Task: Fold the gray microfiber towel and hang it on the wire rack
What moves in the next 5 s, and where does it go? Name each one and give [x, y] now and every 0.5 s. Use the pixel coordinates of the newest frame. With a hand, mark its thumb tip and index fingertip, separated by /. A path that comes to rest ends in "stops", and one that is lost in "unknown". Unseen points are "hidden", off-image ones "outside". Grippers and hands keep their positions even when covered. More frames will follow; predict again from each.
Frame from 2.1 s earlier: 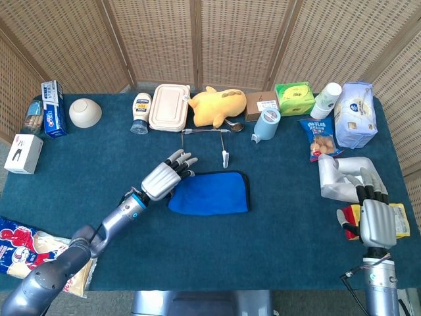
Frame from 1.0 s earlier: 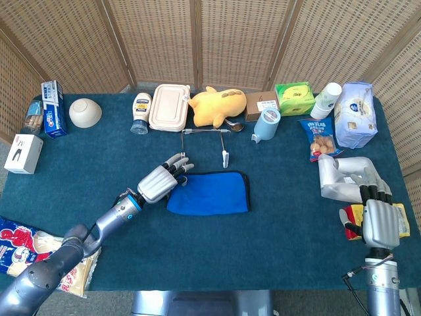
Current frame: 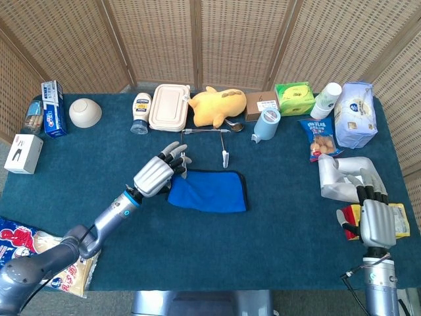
blue microfiber towel: [207, 191] [193, 180] [195, 154] [206, 147] [205, 150] [187, 151] [194, 138] [197, 126] [209, 128] [219, 131] [223, 136]
left robot hand: [182, 183]/[184, 177] [187, 165]/[191, 157] [193, 139]/[195, 129] [203, 131]/[205, 122] [200, 132]/[202, 124] [185, 136]/[187, 126] [189, 121]/[189, 111] [197, 109]/[196, 99] [210, 110]/[210, 100] [223, 112]/[222, 103] [227, 118]/[228, 109]
right robot hand: [339, 211]/[348, 176] [339, 213]/[349, 178] [340, 216]/[350, 182] [342, 218]/[353, 185] [342, 218]/[353, 185] [340, 220]/[350, 186] [345, 224]/[358, 191] [349, 228]/[362, 195] [348, 228]/[361, 195] stops

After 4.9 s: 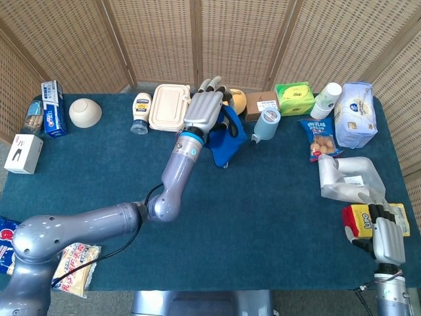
blue microfiber towel: [225, 135] [213, 138] [193, 140] [187, 137] [190, 130] [197, 127] [203, 129] [206, 131] [205, 138] [203, 142] [203, 142]
left robot hand: [232, 117]/[232, 108] [210, 124]/[211, 113] [191, 127]/[191, 116] [182, 121]/[182, 110] [187, 112]/[186, 102] [197, 108]/[195, 99] [203, 110]/[200, 99] [203, 110]/[202, 93] [201, 111]/[197, 79] [194, 119]/[189, 77] [138, 144]/[129, 101]
right robot hand: [347, 227]/[359, 194] [344, 227]/[356, 192] [342, 226]/[353, 192] [341, 226]/[353, 192] [344, 226]/[355, 192] [346, 227]/[359, 193] [348, 227]/[360, 194] [348, 227]/[360, 194] [349, 226]/[362, 192] [348, 223]/[361, 188] [342, 217]/[352, 181]

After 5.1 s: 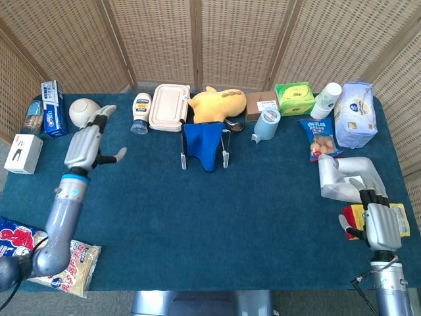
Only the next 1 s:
left robot hand: [125, 149]/[115, 107] [89, 188]/[80, 149] [54, 220]/[46, 185]
right robot hand: [341, 215]/[350, 179] [334, 212]/[341, 174] [330, 213]/[336, 174]

